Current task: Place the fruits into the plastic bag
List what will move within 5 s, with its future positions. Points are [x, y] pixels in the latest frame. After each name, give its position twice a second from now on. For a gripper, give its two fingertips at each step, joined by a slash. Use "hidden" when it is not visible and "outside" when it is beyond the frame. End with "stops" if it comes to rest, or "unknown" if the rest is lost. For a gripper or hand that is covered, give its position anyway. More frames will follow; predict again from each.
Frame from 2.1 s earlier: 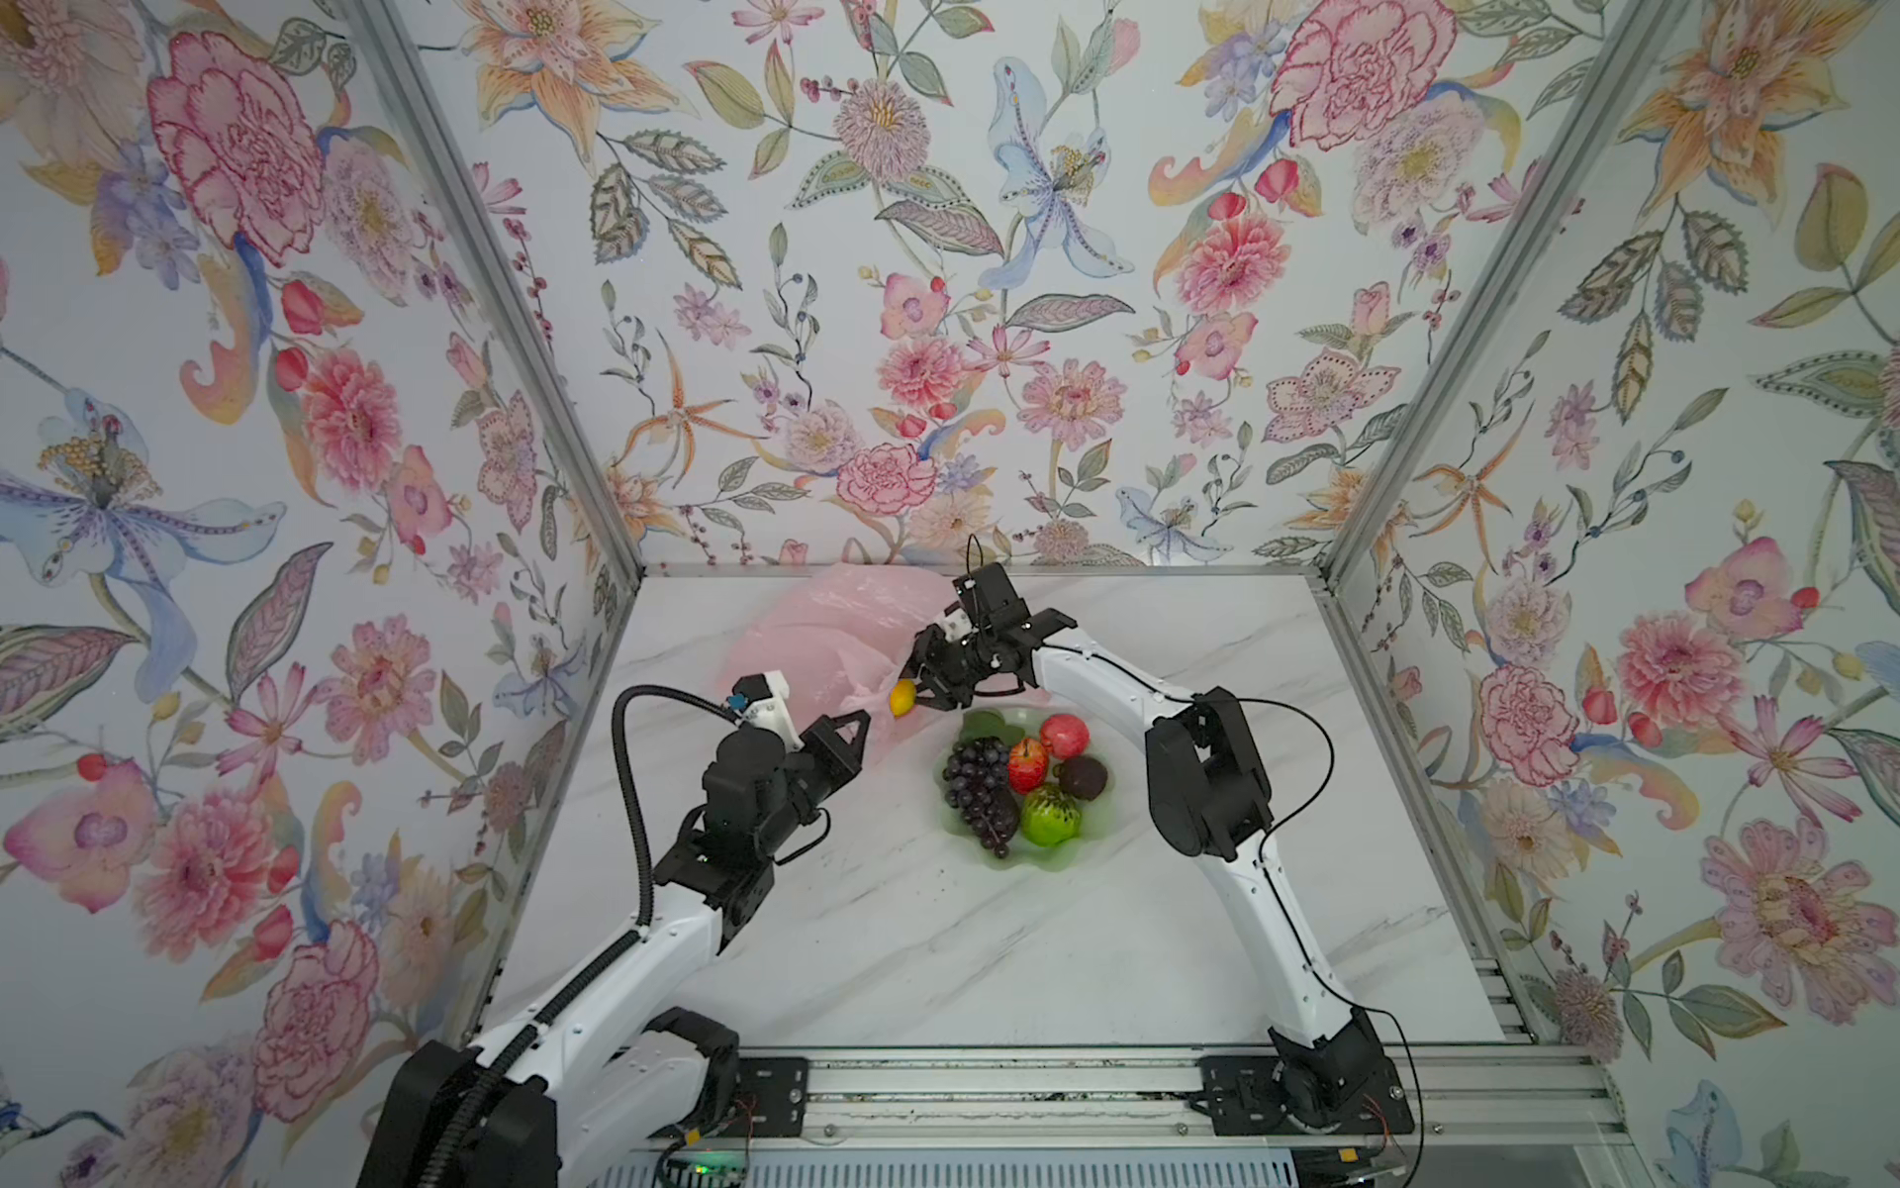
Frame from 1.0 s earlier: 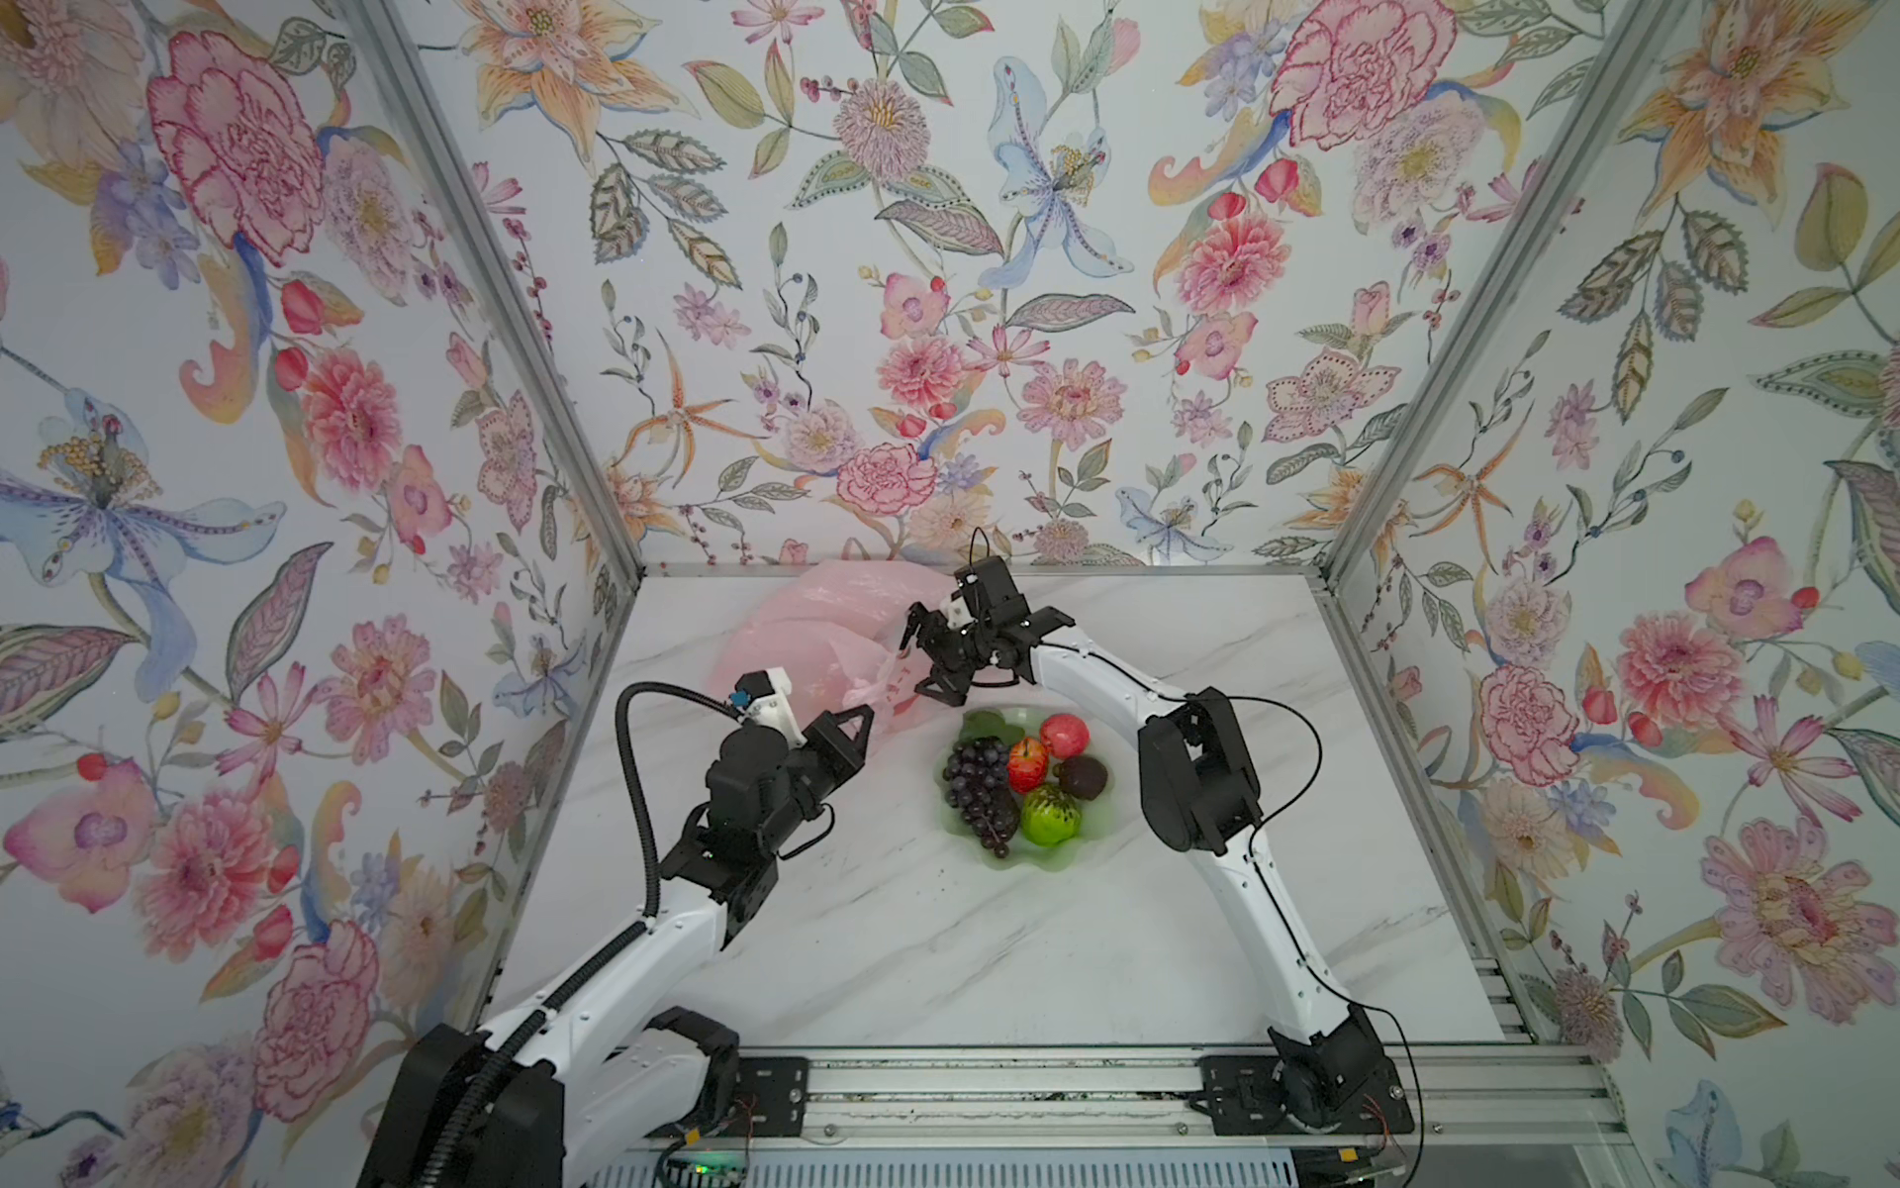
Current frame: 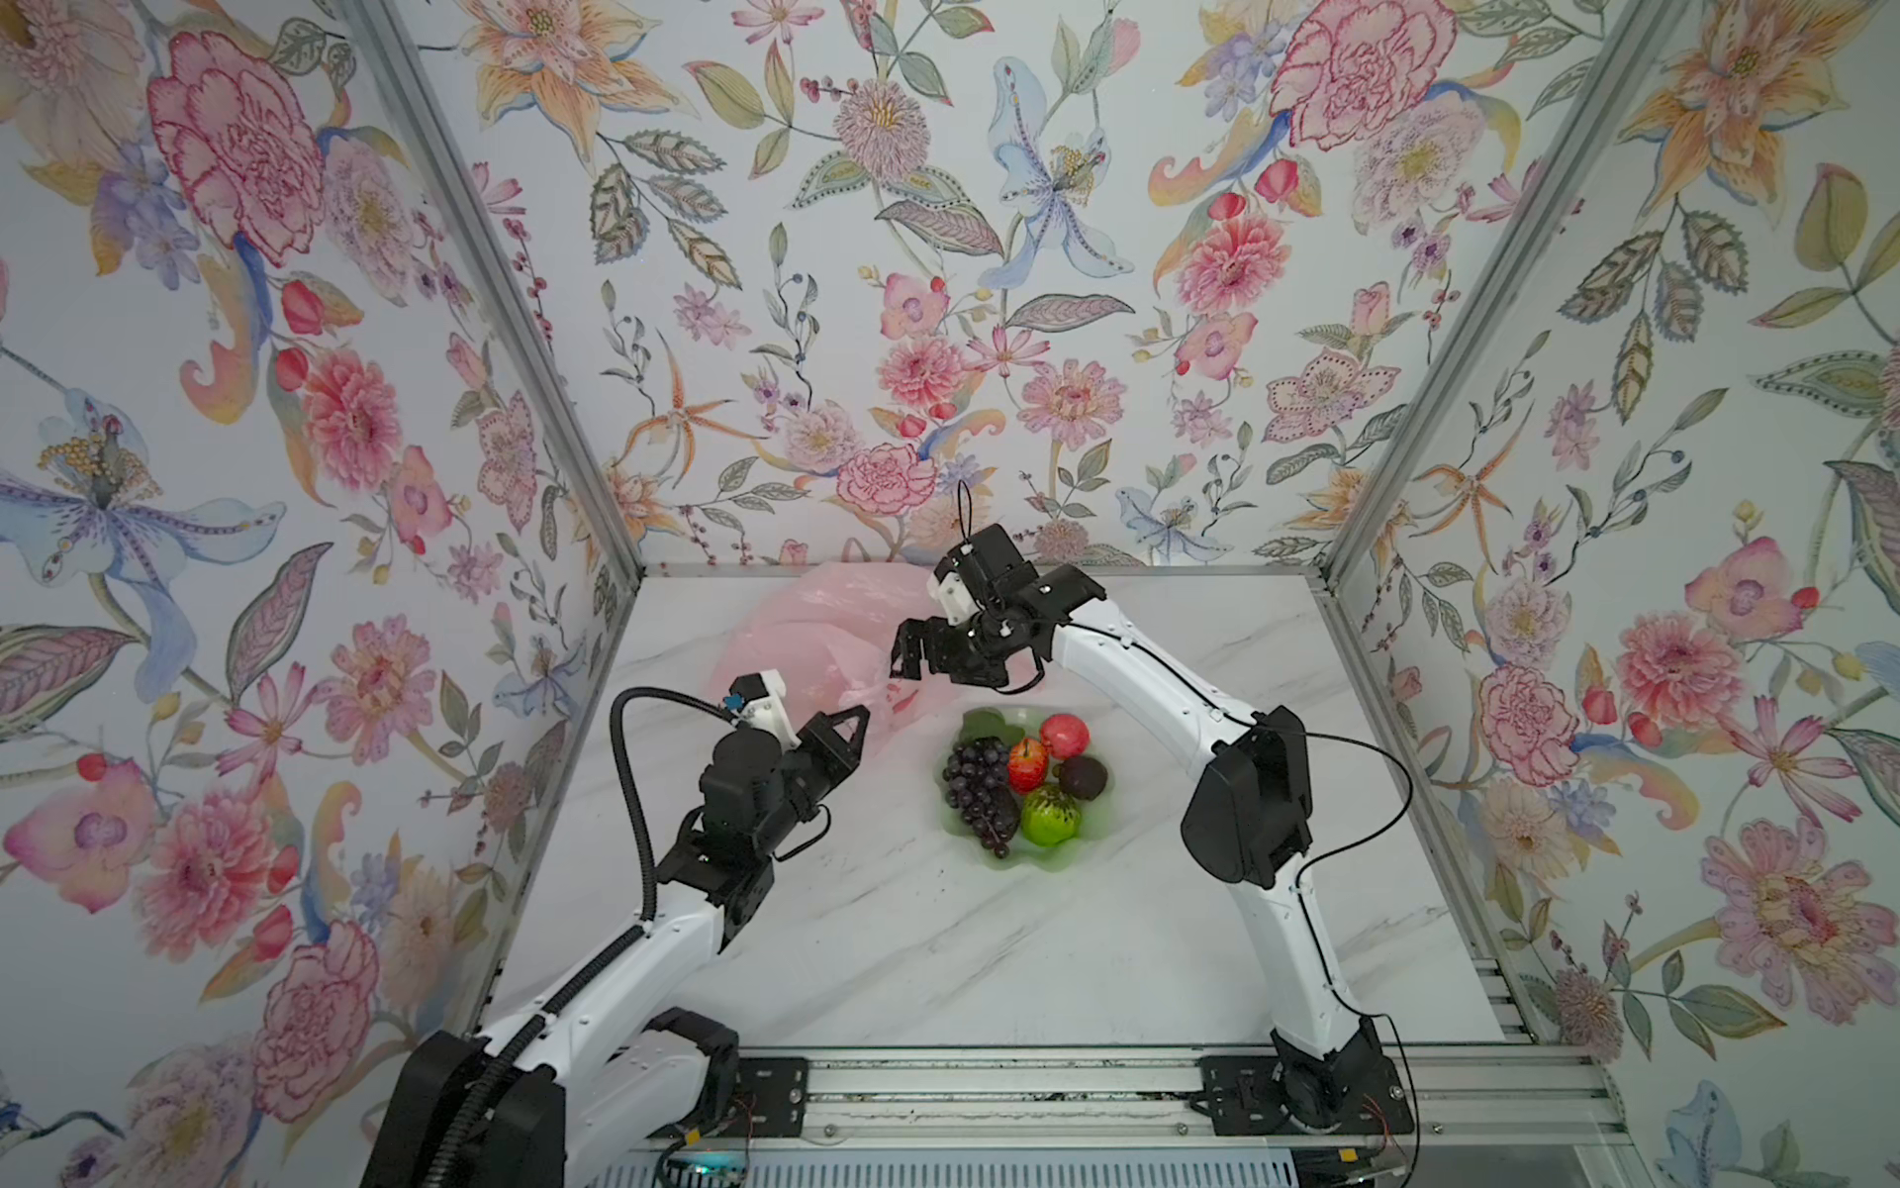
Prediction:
pinkish-red peach: [1063, 737] [1063, 737] [1063, 737] [1063, 737] [1063, 737] [1063, 737] [1065, 737] [1053, 713] [1003, 677] [933, 686] [905, 691]
robot's right gripper: [888, 670]/[950, 677] [938, 673]/[1008, 650] [1012, 739]/[1082, 718] [1035, 743]/[1104, 734] [1030, 737]/[1093, 732] [1040, 735]/[1085, 731] [1046, 733]/[1080, 730] [1043, 707]/[1076, 710] [994, 660]/[1018, 678] [923, 668]/[944, 689] [880, 662]/[901, 687]

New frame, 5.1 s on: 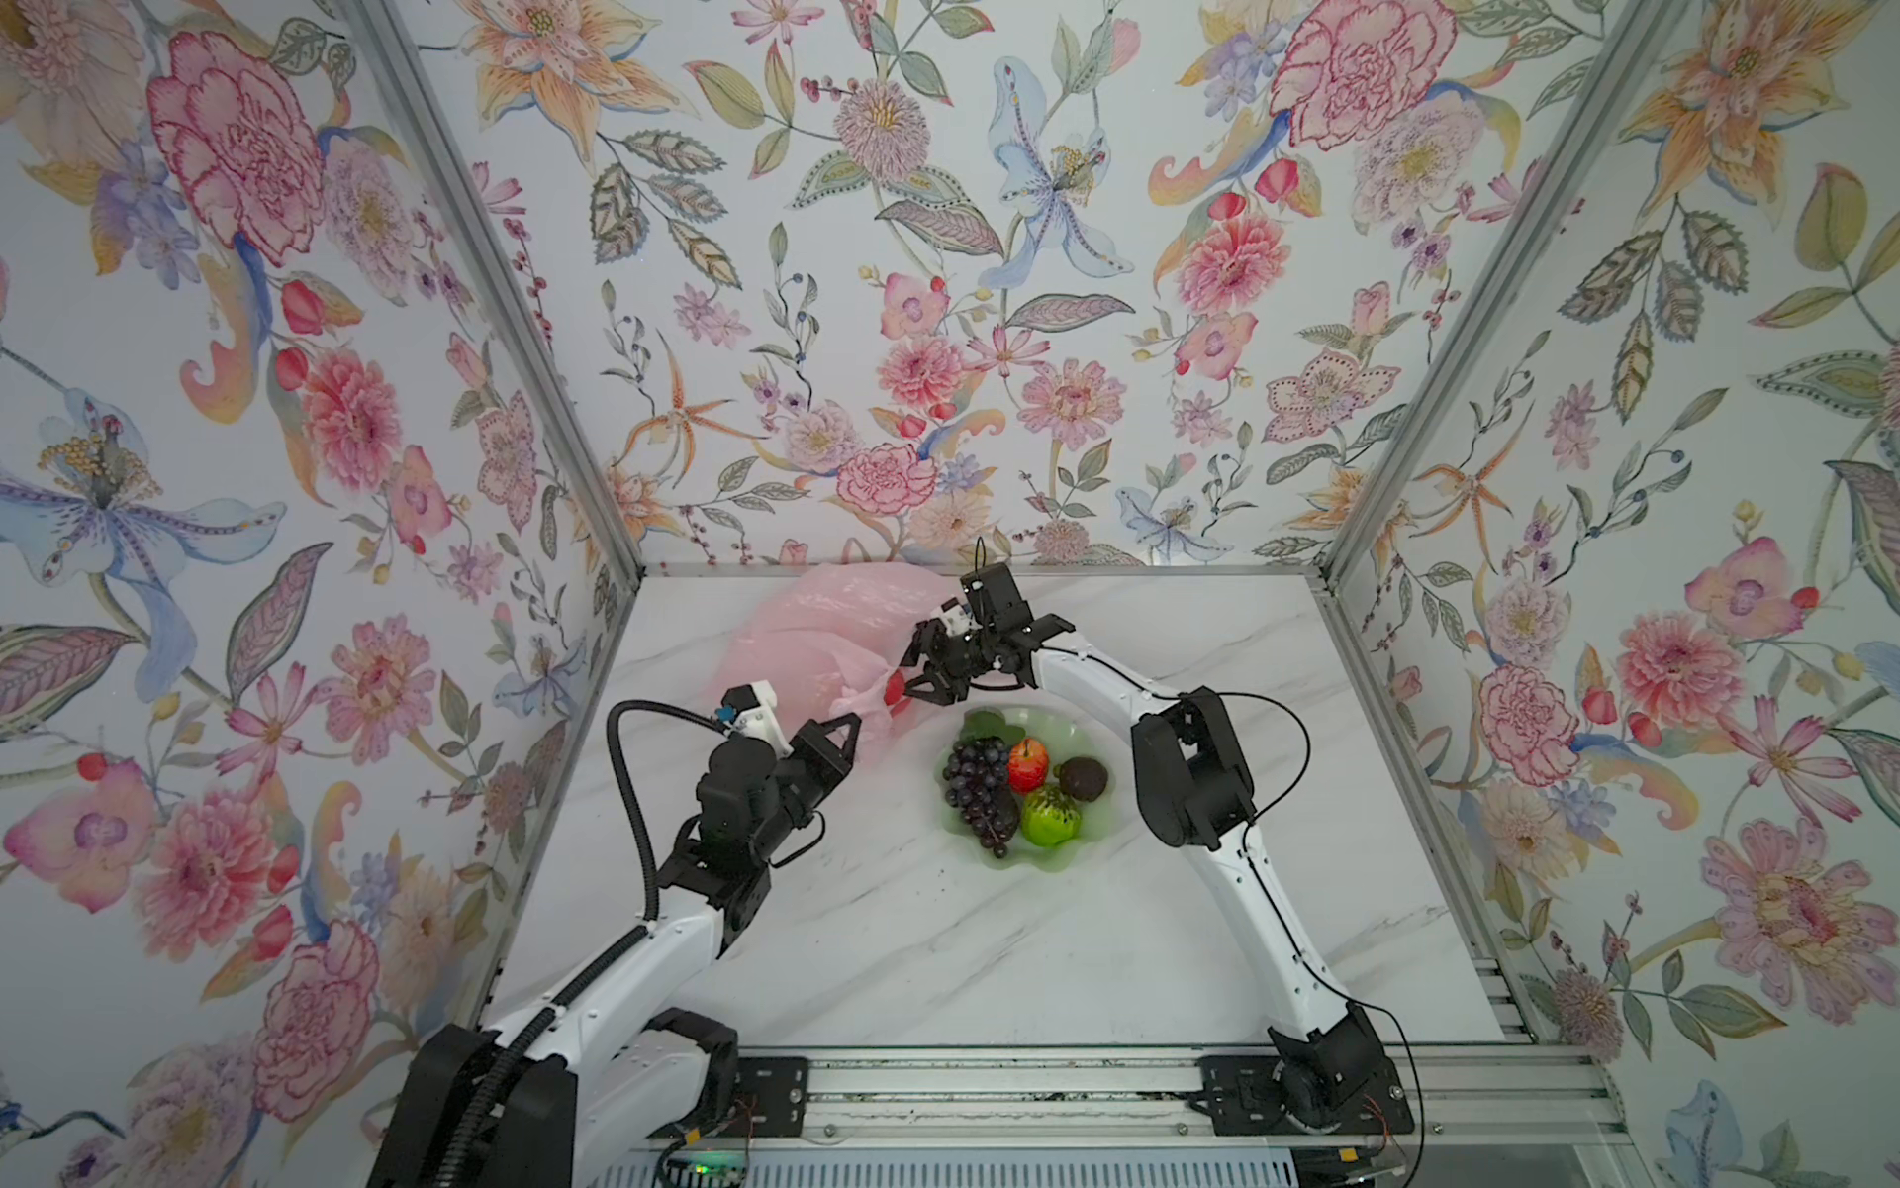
robot's right gripper: [877, 662]/[898, 689] [863, 655]/[887, 686] [882, 656]/[910, 683] [976, 684]/[1014, 702] [1073, 749]/[1119, 763] [1071, 768]/[1119, 779] [1059, 769]/[1106, 779] [1046, 763]/[1096, 761] [1044, 772]/[1094, 769] [1046, 772]/[1086, 769] [1054, 746]/[1092, 748]

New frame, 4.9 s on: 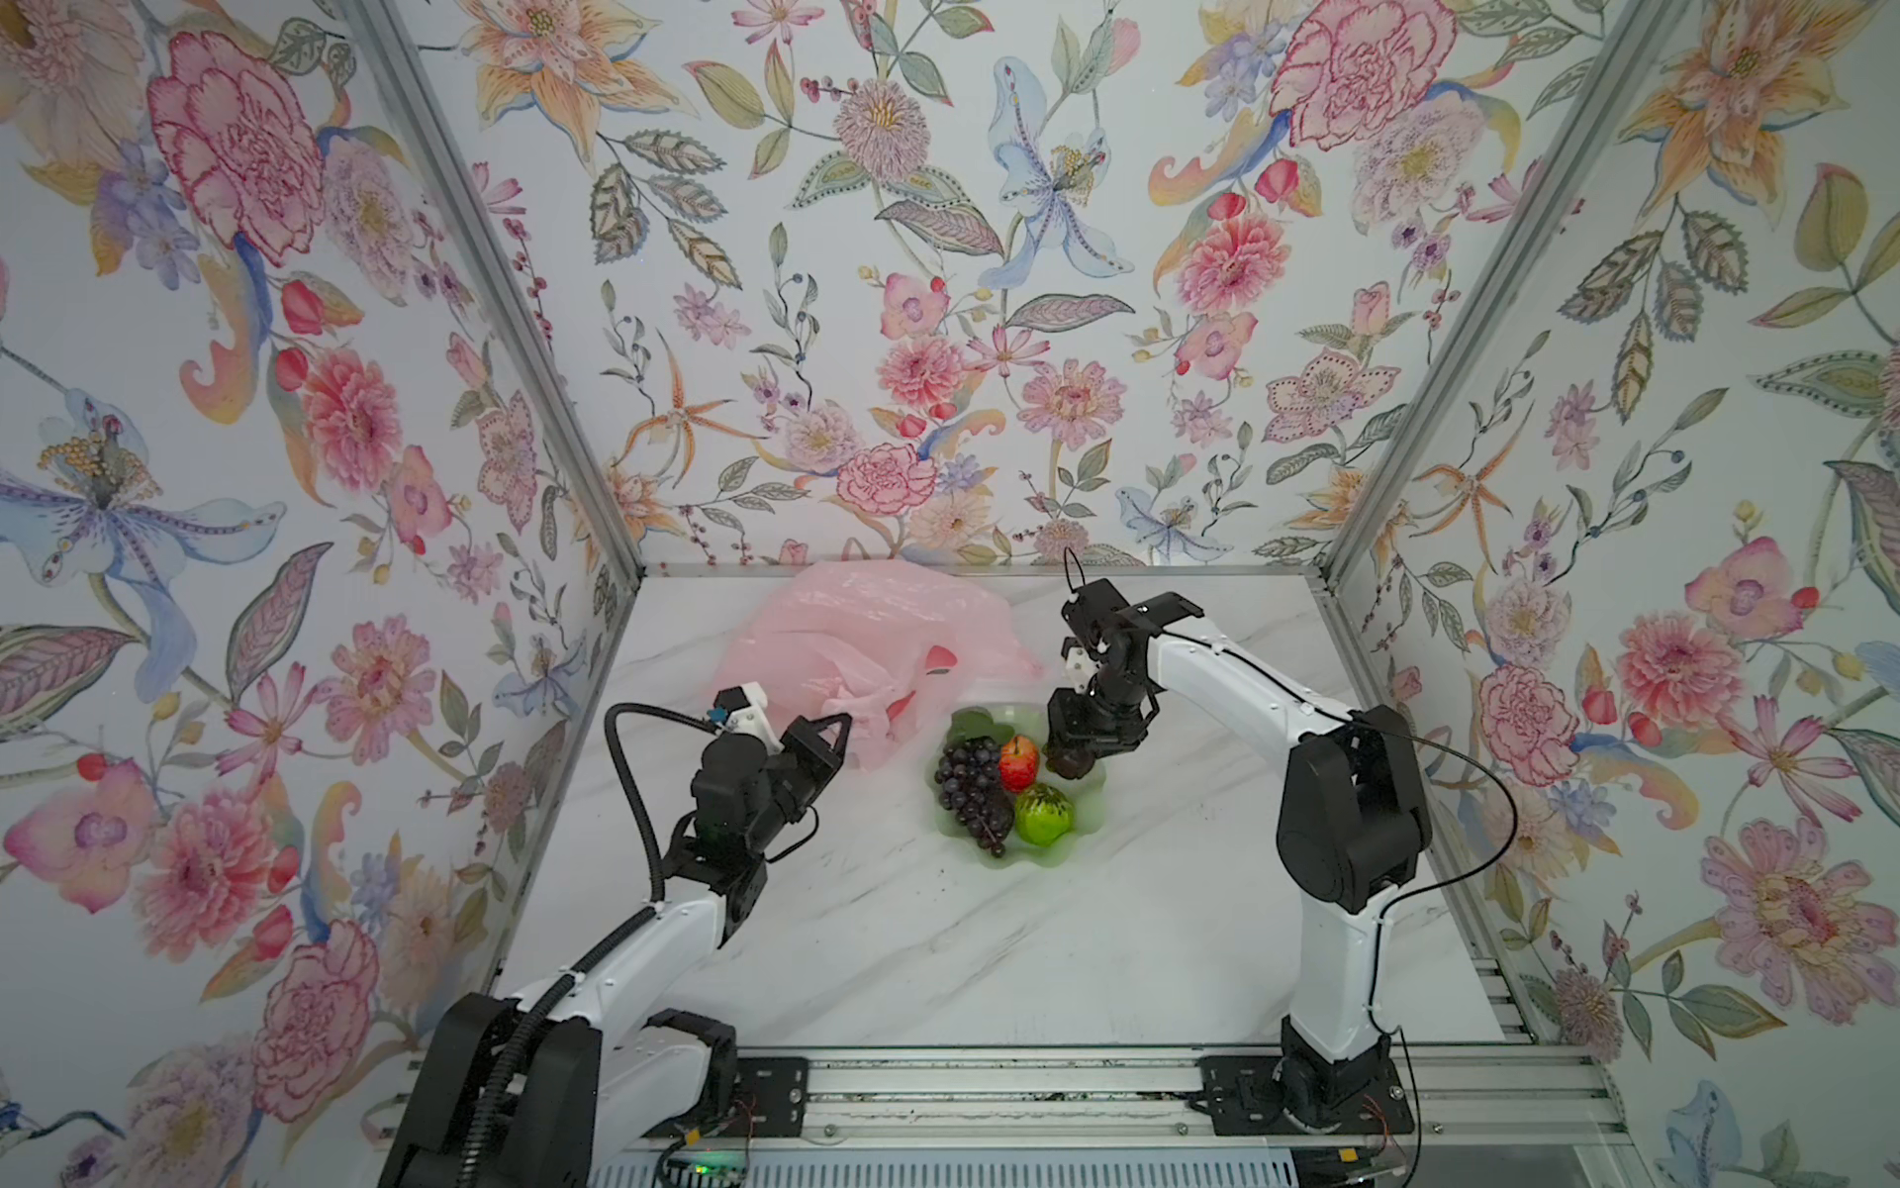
dark brown round fruit: [1072, 757] [1024, 728] [977, 698] [929, 668] [947, 642] [950, 659] hidden hidden hidden hidden hidden
robot's left gripper: [847, 717]/[847, 716] [847, 719]/[847, 719] [848, 705]/[848, 705] [886, 668]/[887, 668] [908, 657]/[909, 657] [913, 663]/[914, 662] [890, 683]/[891, 682] [845, 688]/[845, 687] [852, 672]/[852, 671] [867, 673]/[868, 673] [867, 675]/[867, 675]
robot's right gripper: [1051, 756]/[1090, 756] [1034, 728]/[1070, 738] [960, 654]/[985, 675] [913, 657]/[932, 680] [915, 632]/[931, 656] [887, 638]/[908, 674] [884, 642]/[908, 680] [907, 625]/[939, 659] [982, 639]/[1022, 660] [998, 786]/[1047, 759] [1011, 821]/[1058, 784]

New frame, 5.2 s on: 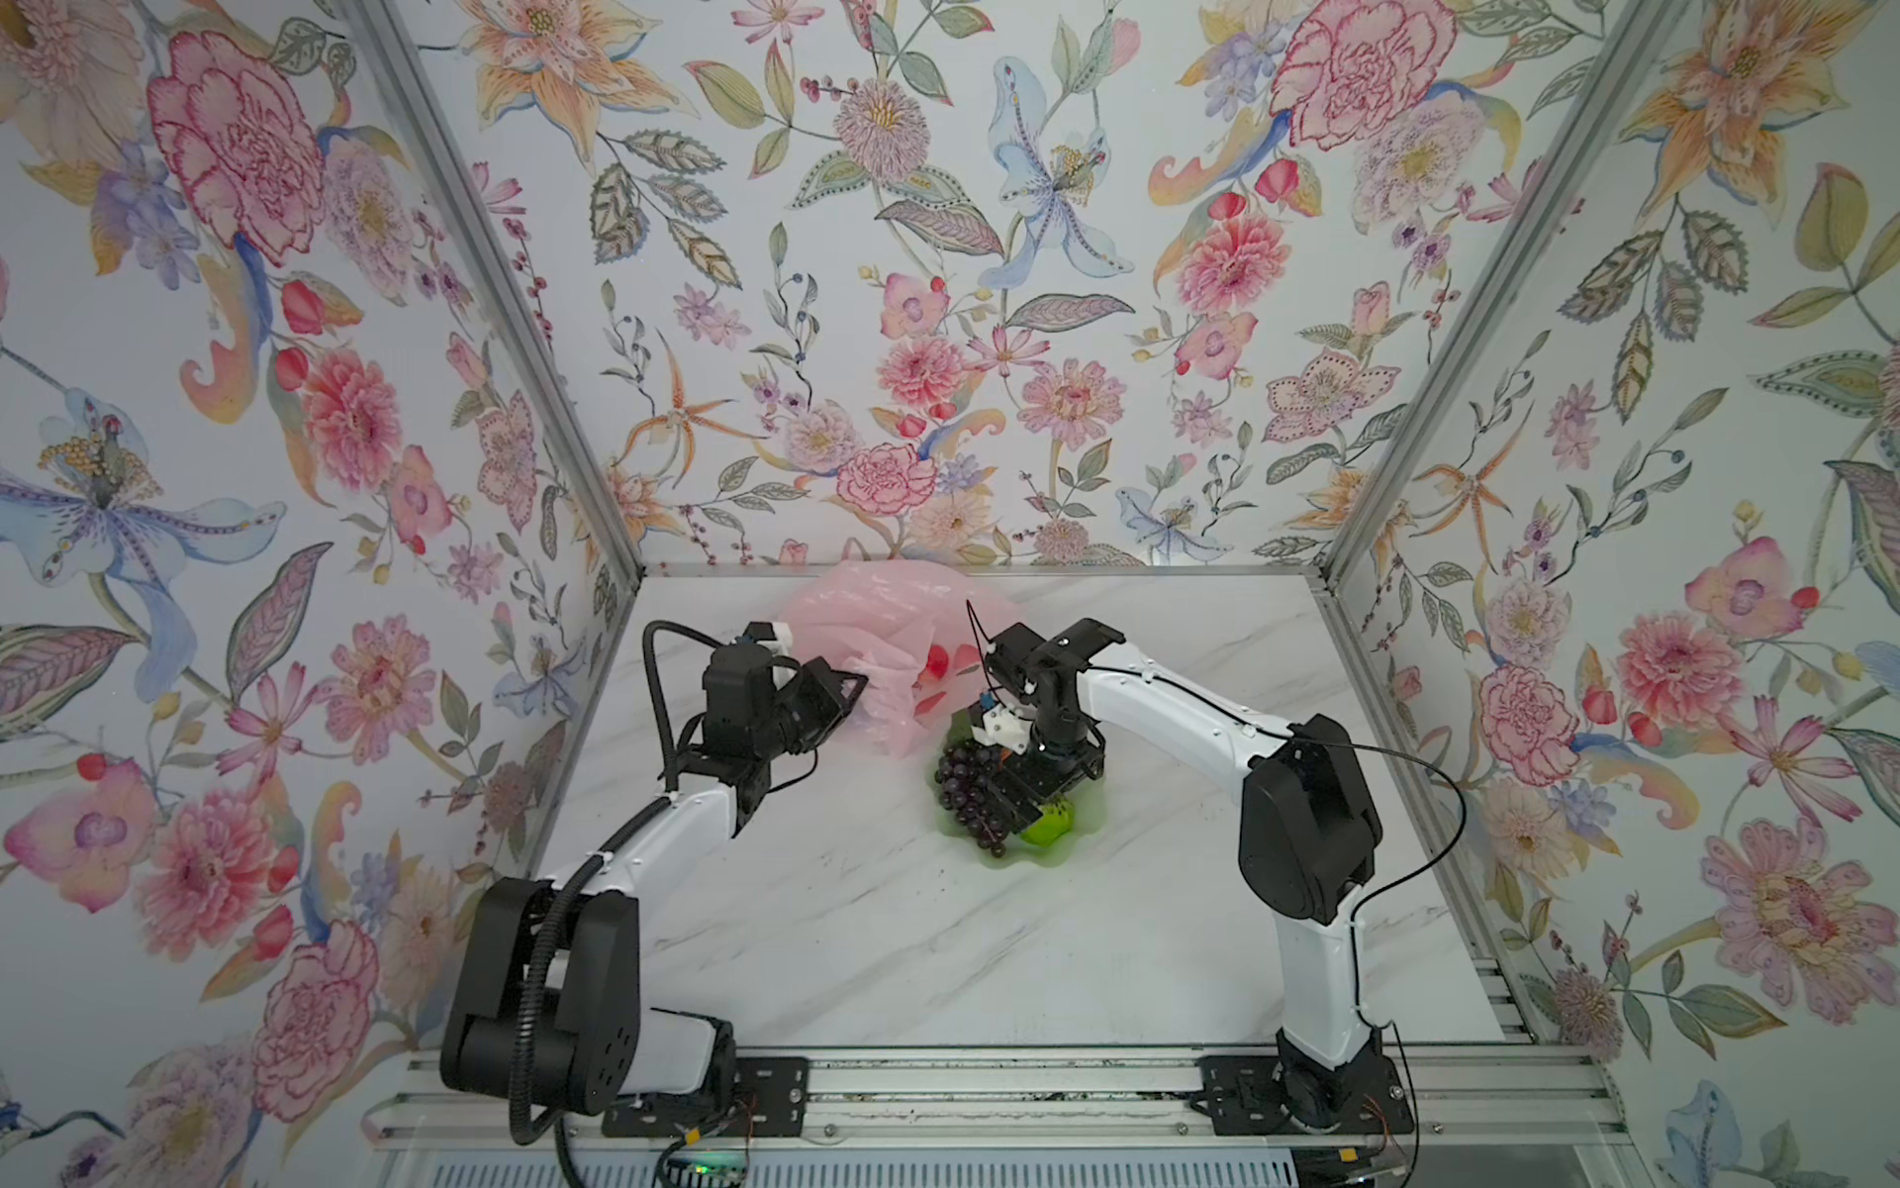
green fruit: [1045, 817] [1048, 818] [1048, 820] [1048, 802] [1048, 784] [1011, 702] [935, 683] [917, 677] hidden hidden hidden
robot's right gripper: [1013, 829]/[1059, 791] [1022, 832]/[1066, 795] [1025, 835]/[1064, 803] [1033, 826]/[1068, 796] [1029, 797]/[1065, 769] [997, 690]/[1035, 701] [921, 674]/[952, 695] [887, 663]/[915, 688] [862, 644]/[886, 681] [853, 619]/[879, 668] [866, 627]/[892, 676]

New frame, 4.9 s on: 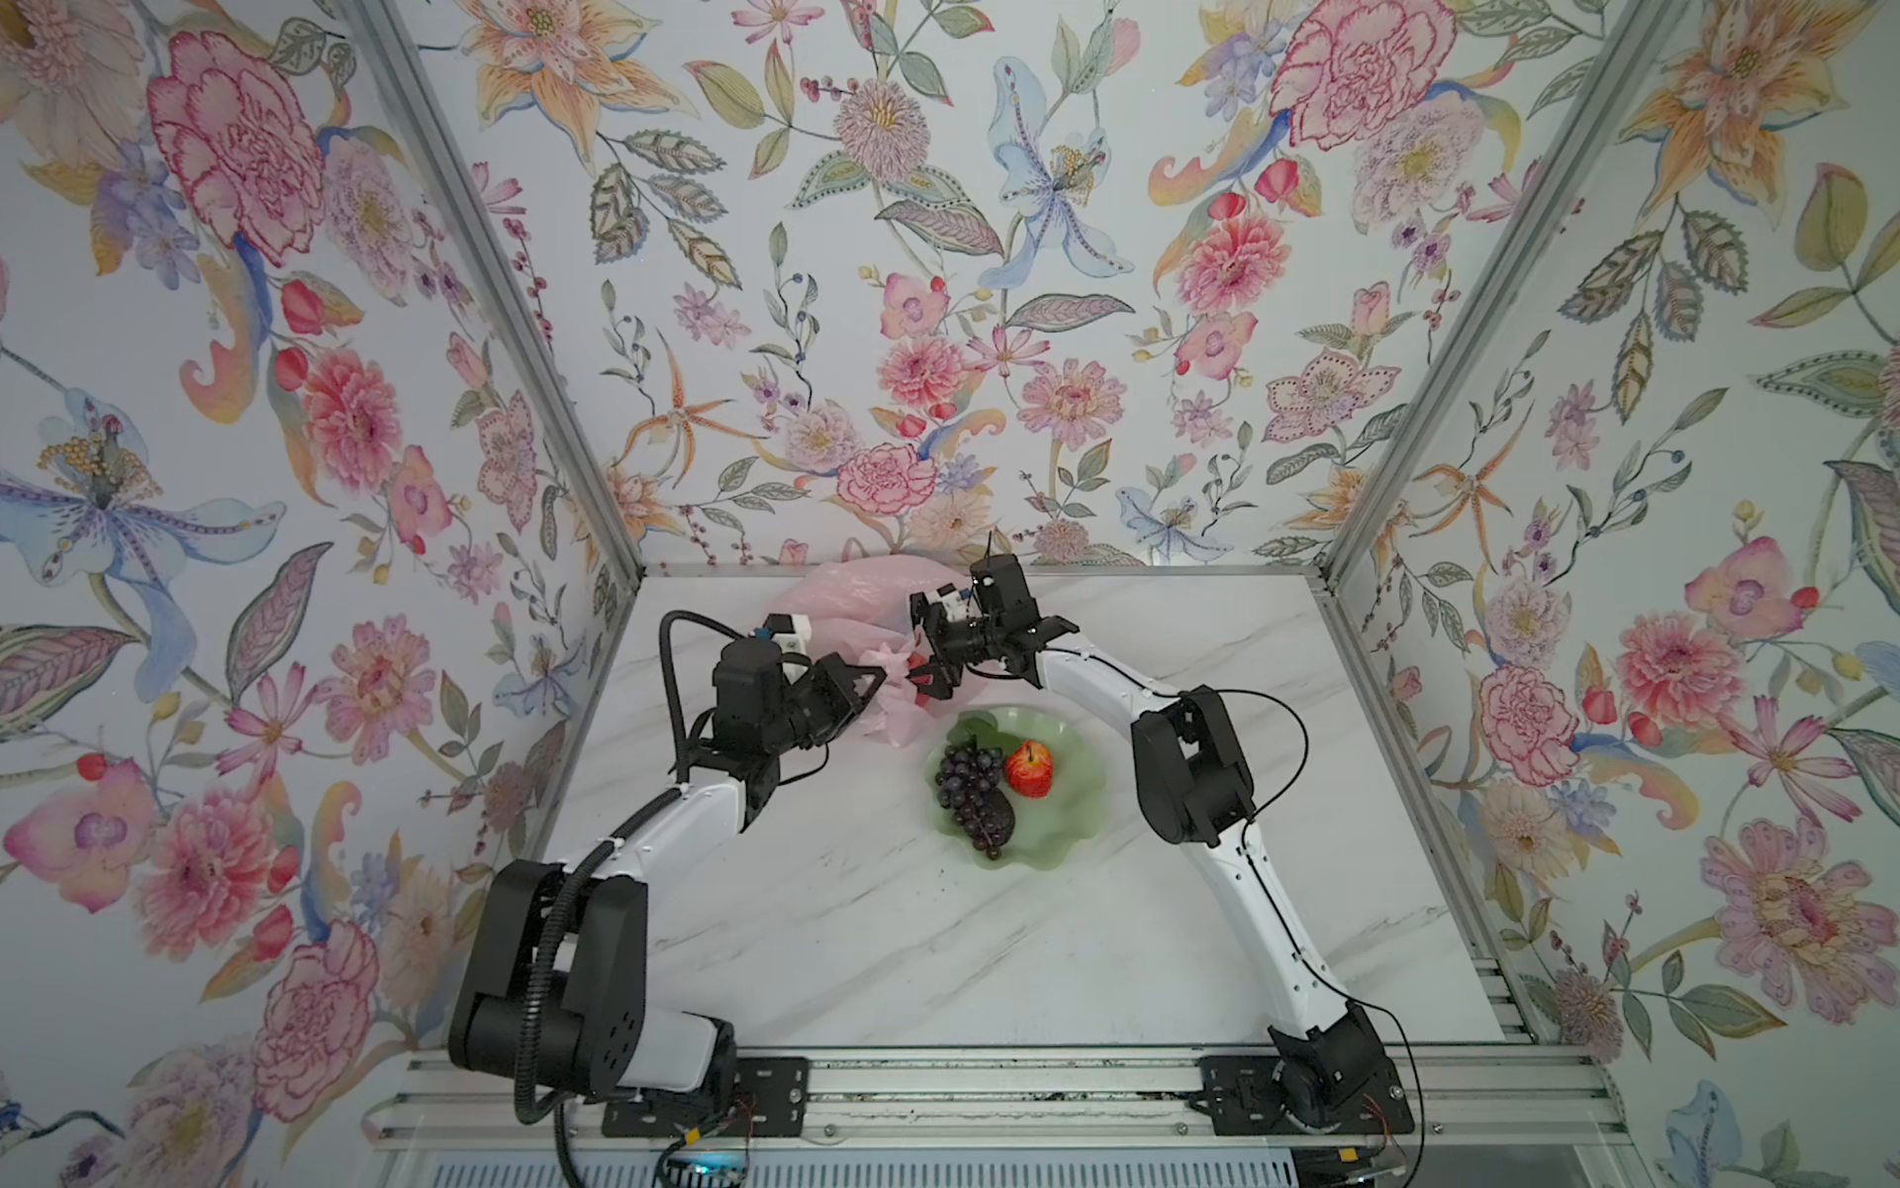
robot's right gripper: [866, 631]/[892, 680] [870, 614]/[895, 662] [890, 613]/[918, 660] [914, 624]/[949, 663] [956, 655]/[1000, 684] [989, 678]/[1039, 700] [1000, 709]/[1059, 717] [973, 767]/[1031, 727] [999, 783]/[1052, 733] stops

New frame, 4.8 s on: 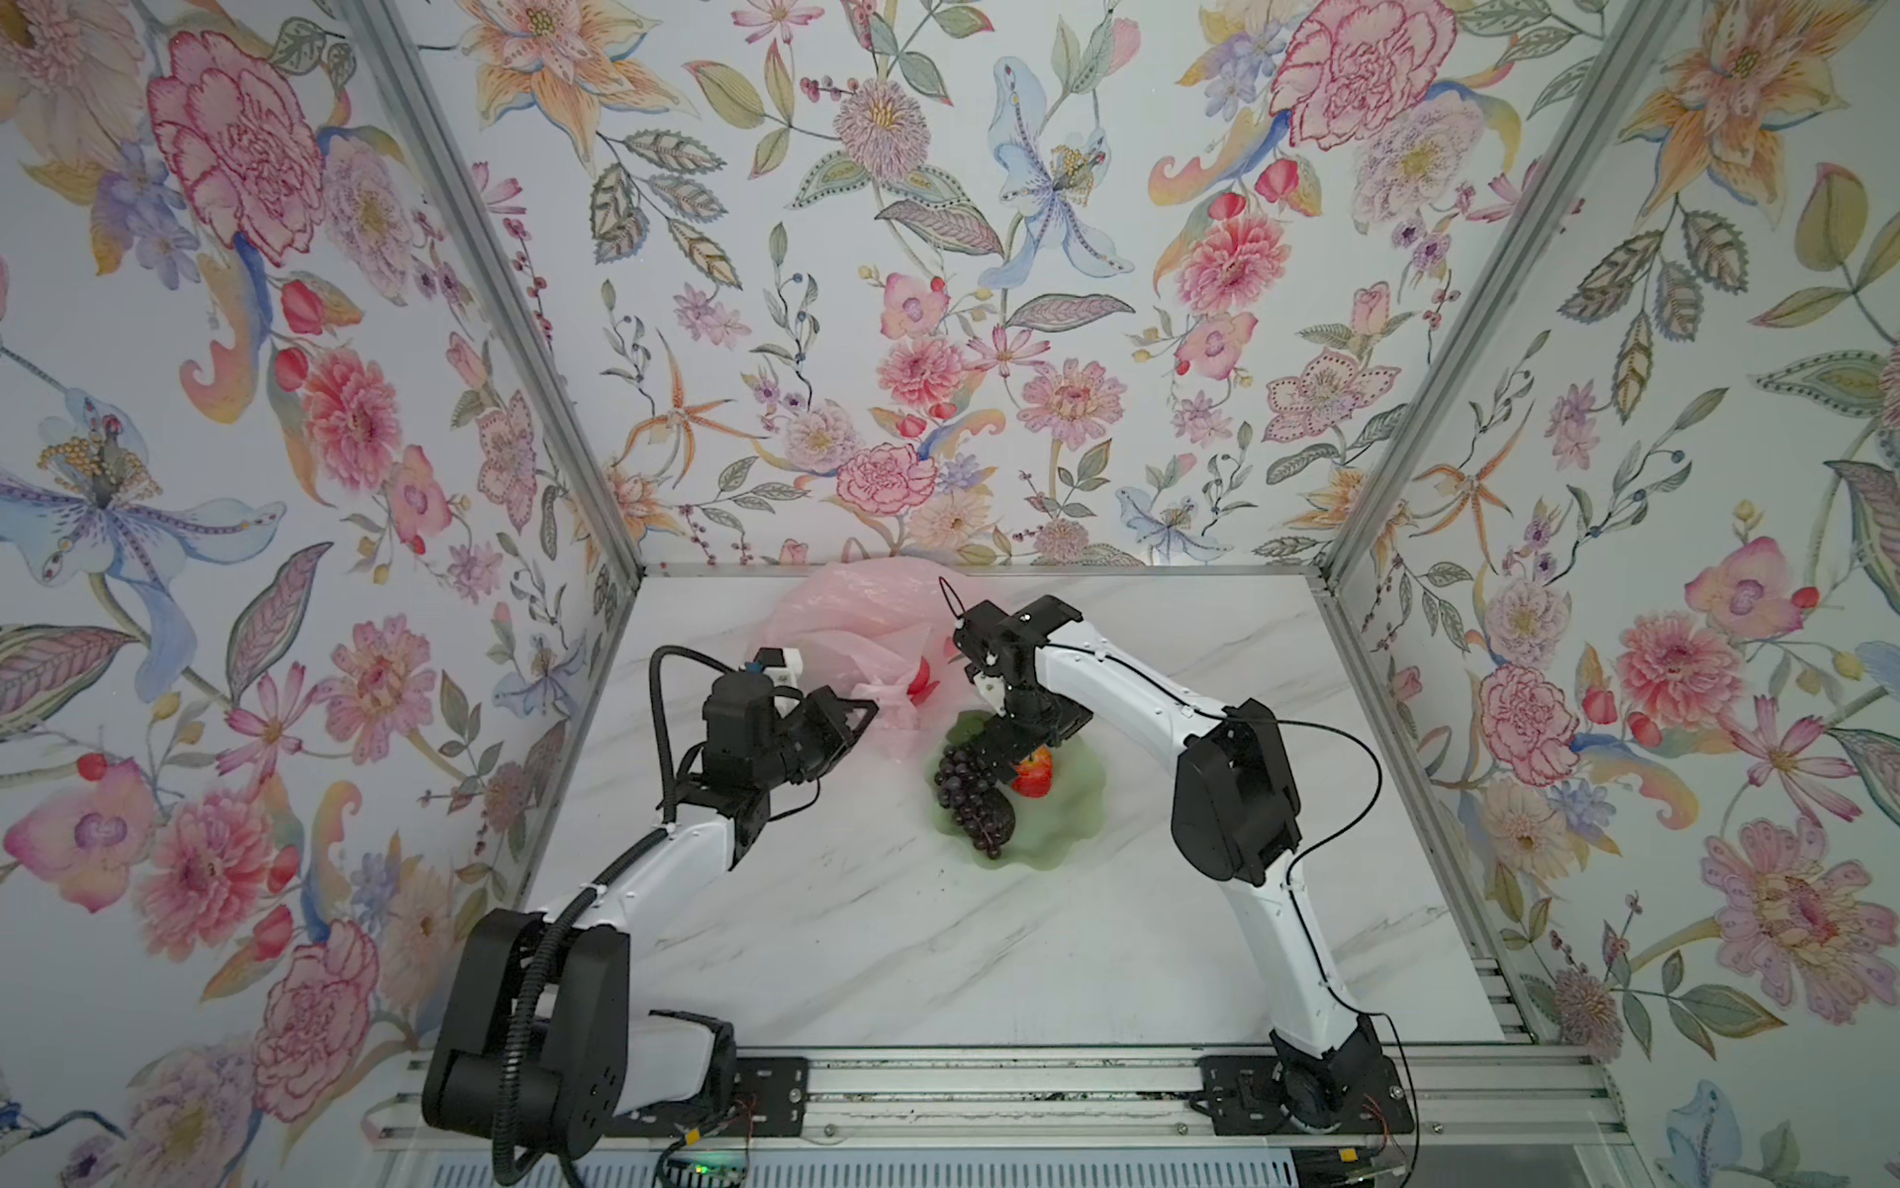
red apple: [1027, 769] [1029, 771] [1031, 772] [1035, 766] [1045, 724] [1047, 642] [1036, 643] [974, 647] [957, 641] stops
robot's left gripper: [875, 707]/[876, 707] [870, 712]/[871, 711] [866, 707]/[866, 707] [865, 707]/[865, 706] [866, 707]/[866, 707] [868, 710]/[868, 709] [869, 710]/[870, 709] [880, 680]/[880, 679] [883, 648]/[883, 647] [909, 626]/[910, 626] [913, 669]/[914, 669]
robot's right gripper: [1006, 780]/[1061, 738] [1009, 781]/[1061, 750] [1013, 782]/[1049, 762] [1018, 777]/[1055, 760] [1026, 727]/[1064, 722] [1033, 635]/[1067, 645] [1041, 622]/[1051, 653] [960, 632]/[970, 662] [906, 653]/[920, 682] [872, 636]/[889, 664] [923, 593]/[936, 623]

